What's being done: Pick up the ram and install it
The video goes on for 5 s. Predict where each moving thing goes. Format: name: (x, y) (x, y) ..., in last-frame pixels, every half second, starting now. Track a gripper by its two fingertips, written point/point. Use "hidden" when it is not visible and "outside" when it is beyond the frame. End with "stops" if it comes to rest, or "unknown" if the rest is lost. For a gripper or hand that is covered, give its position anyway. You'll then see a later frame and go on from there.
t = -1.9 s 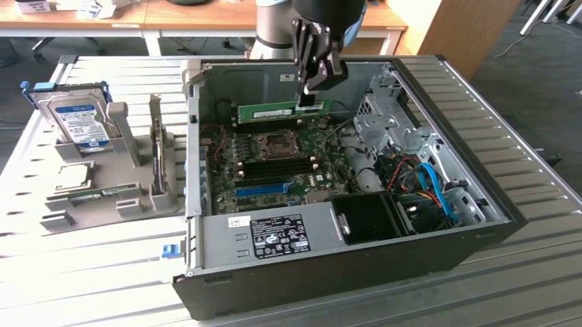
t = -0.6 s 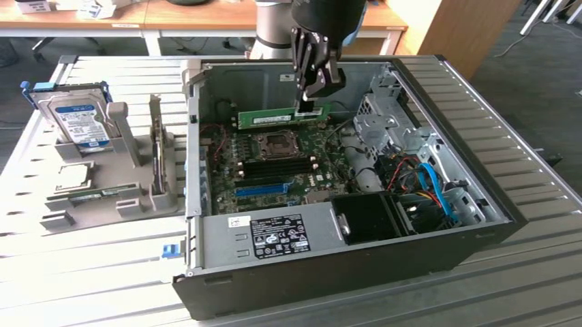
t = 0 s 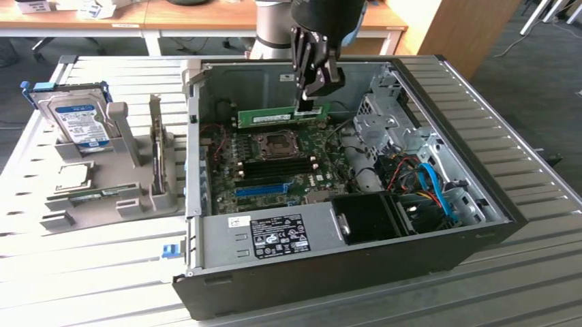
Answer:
green RAM stick: (283, 115) (282, 113) (281, 111) (278, 107) (277, 104) stops
black robot gripper: (306, 112)/(305, 108) (304, 109)/(303, 105) (302, 106)/(301, 102) (300, 102)/(299, 98) (299, 98)/(298, 95) stops

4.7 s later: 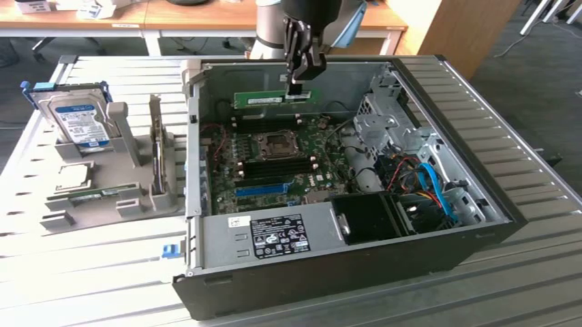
green RAM stick: (275, 99) (276, 101) (277, 102) (279, 103) (279, 104) (279, 104) (279, 104) (279, 107) (279, 111) (278, 115) (277, 120)
black robot gripper: (295, 94)/(295, 91) (296, 96)/(295, 93) (297, 98)/(297, 94) (299, 98)/(298, 95) (299, 99)/(298, 95) (299, 100)/(298, 96) (299, 101)/(298, 97) (299, 103)/(298, 99) (298, 107)/(297, 103) (297, 111)/(297, 107) (296, 116)/(296, 113)

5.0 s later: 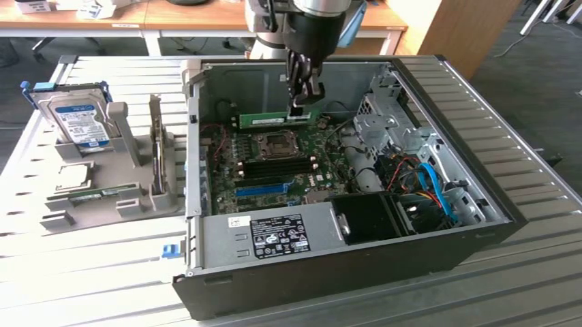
green RAM stick: (277, 120) (277, 123) (276, 126) (276, 130) (276, 134) (276, 138) stops
black robot gripper: (296, 116)/(296, 113) (296, 120)/(295, 117) (295, 123)/(294, 120) (294, 127)/(294, 124) (294, 131)/(293, 127) (293, 134)/(292, 131) (293, 137)/(292, 134) stops

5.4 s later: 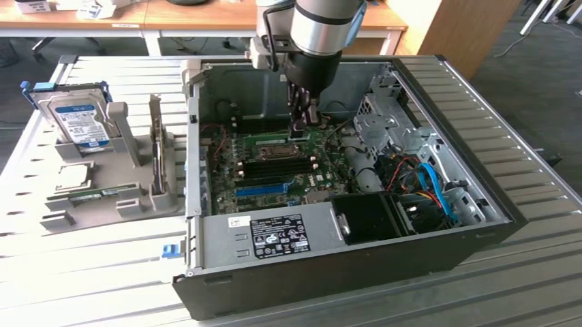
green RAM stick: (280, 141) (280, 142) (280, 143) (281, 144) (281, 147) (281, 149) (281, 151) (281, 154) (281, 155) stops
black robot gripper: (296, 138)/(296, 134) (297, 139)/(296, 136) (297, 140)/(297, 137) (298, 141)/(297, 138) (298, 144)/(297, 140) (298, 146)/(297, 142) (298, 148)/(297, 144) (297, 150)/(297, 146) (297, 152)/(296, 149) stops

